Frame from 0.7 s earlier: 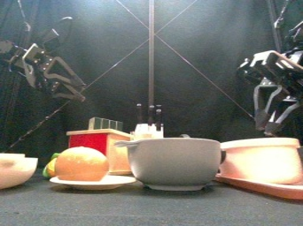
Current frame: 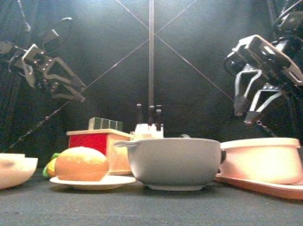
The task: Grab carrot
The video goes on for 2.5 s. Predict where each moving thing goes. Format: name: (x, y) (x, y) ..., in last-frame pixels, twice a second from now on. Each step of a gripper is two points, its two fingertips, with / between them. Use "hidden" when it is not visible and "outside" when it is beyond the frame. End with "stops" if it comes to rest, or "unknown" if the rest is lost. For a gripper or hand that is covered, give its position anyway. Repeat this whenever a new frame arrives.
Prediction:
right gripper: (238, 115)/(248, 124) (235, 136)/(259, 150) (226, 150)/(255, 162) (223, 157)/(253, 168) (223, 165)/(248, 173) (222, 161)/(244, 170)

